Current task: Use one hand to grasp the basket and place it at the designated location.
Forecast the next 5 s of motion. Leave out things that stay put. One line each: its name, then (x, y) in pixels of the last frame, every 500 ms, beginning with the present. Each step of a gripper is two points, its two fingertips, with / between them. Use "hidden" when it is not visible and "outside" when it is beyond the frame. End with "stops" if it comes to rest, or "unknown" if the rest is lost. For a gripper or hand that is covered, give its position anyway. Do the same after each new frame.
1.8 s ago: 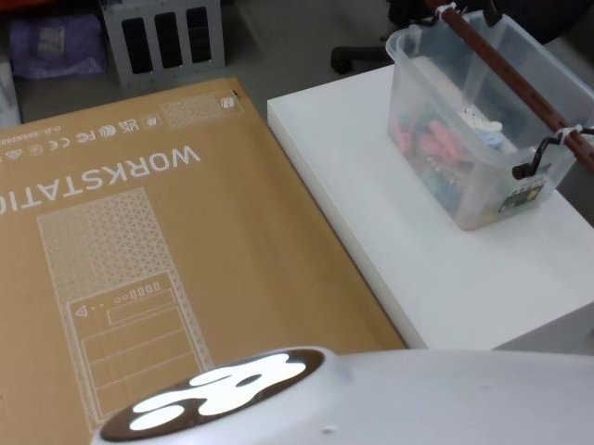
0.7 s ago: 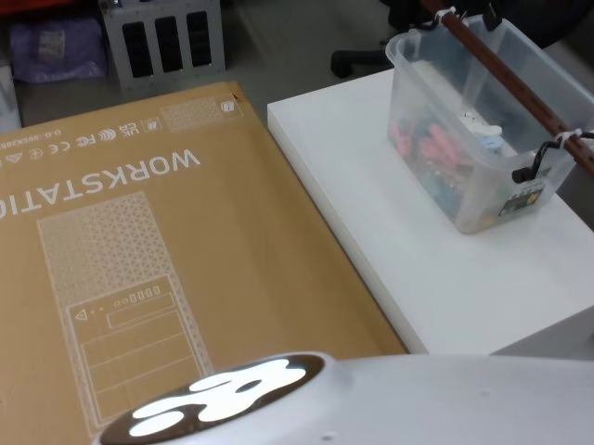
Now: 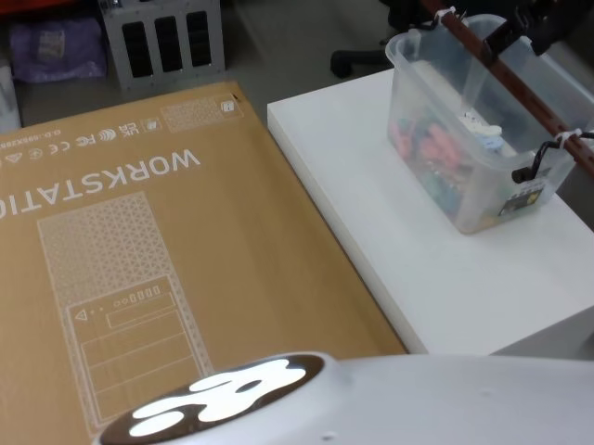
clear plastic basket with brown handle: (490, 121) (490, 121) (490, 121) (492, 119) (493, 118) (492, 112) (488, 102) (485, 93) (479, 76) (469, 66) (453, 66)
robot's right gripper: (522, 84)/(494, 30) (517, 106)/(487, 55) (514, 119)/(485, 71) (512, 118)/(484, 71) (504, 108)/(488, 81) (500, 97)/(493, 86) (501, 92)/(494, 80) (501, 68)/(494, 55) (502, 41)/(494, 28) (489, 28)/(481, 15) (471, 28)/(461, 15)

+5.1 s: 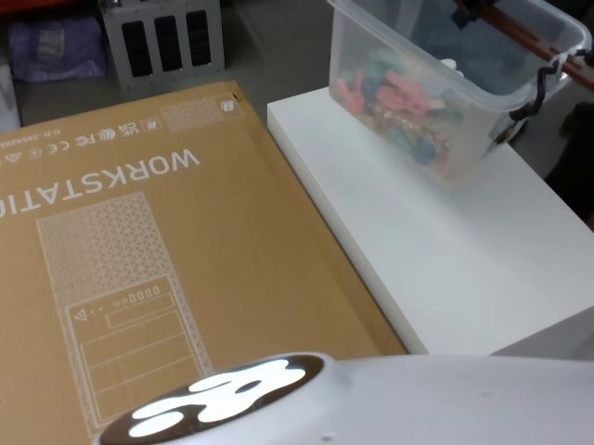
clear plastic basket with brown handle: (449, 67) (419, 73) (388, 81) (355, 95) (327, 116) (307, 155) (290, 207) (274, 261) (248, 279) (227, 300) (221, 300)
robot's right gripper: (466, 27)/(456, 14) (441, 29)/(429, 16) (412, 44)/(398, 33) (385, 60)/(369, 50) (350, 91)/(333, 84) (332, 129)/(315, 126) (318, 190)/(301, 191) (300, 226)/(283, 228) (277, 250)/(259, 251) (255, 280)/(238, 281) (245, 280)/(227, 281)

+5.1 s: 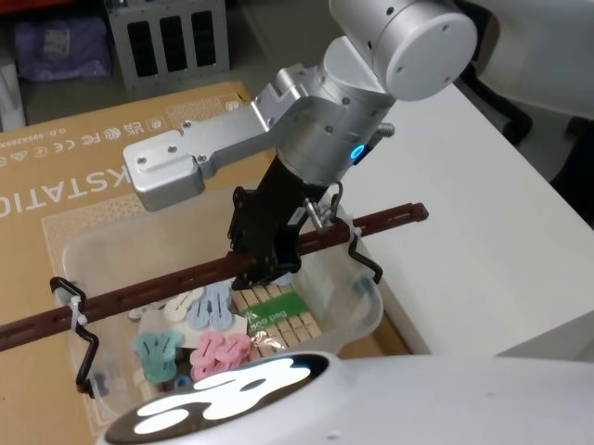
clear plastic basket with brown handle: (221, 299) (224, 301) (225, 301) (224, 300) (228, 295) (241, 285) stops
robot's right gripper: (244, 278)/(227, 279) (247, 284)/(230, 286) (249, 292)/(233, 294) (251, 297)/(235, 299) (265, 295)/(217, 301) (269, 282)/(199, 286) (273, 274)/(203, 276) (277, 236)/(207, 228) (282, 218)/(212, 204) (280, 223)/(209, 211) (277, 245)/(207, 240)

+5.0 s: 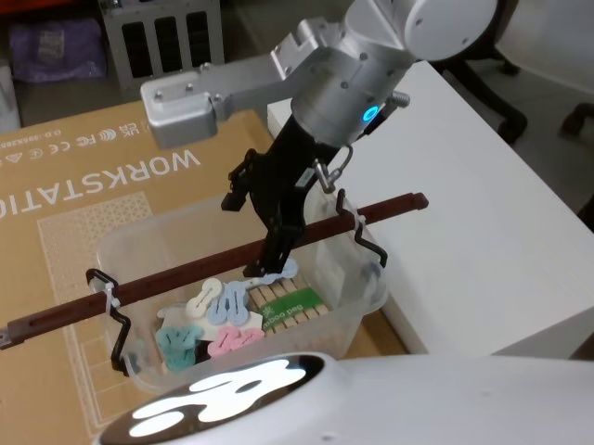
clear plastic basket with brown handle: (241, 286) (241, 286) (241, 286) (244, 288) (249, 291) (247, 289) (244, 276) (252, 238) (288, 148) (337, 102) (390, 62)
robot's right gripper: (277, 245)/(207, 240) (285, 270)/(217, 273) (287, 278)/(220, 283) (277, 278)/(230, 280) (265, 278)/(248, 278) (265, 276)/(248, 277) (262, 253)/(245, 252) (270, 211)/(252, 207) (308, 118)/(292, 109) (354, 53)/(339, 40) (405, 10)/outside

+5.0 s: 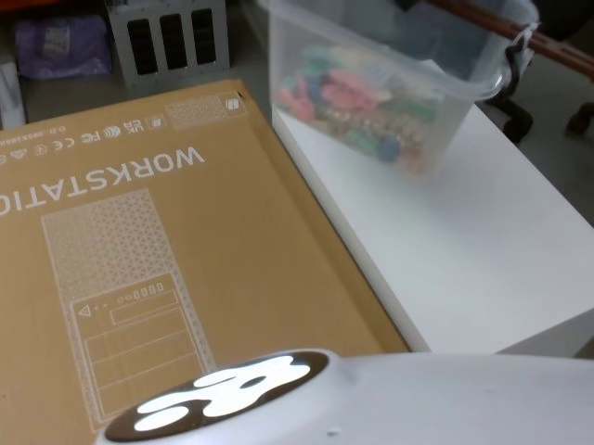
clear plastic basket with brown handle: (390, 62) (449, 55) (480, 67) (487, 87) (483, 98) (480, 109) (474, 121) (477, 128) stops
robot's right gripper: (405, 10)/outside (466, 2)/outside (493, 19)/(485, 5) (500, 49)/(493, 35) (493, 58)/(487, 43) (485, 72)/(479, 58) (484, 86)/(477, 73) (486, 99)/(479, 86) (493, 96)/(481, 72) (505, 92)/(482, 42) (521, 57)/outside

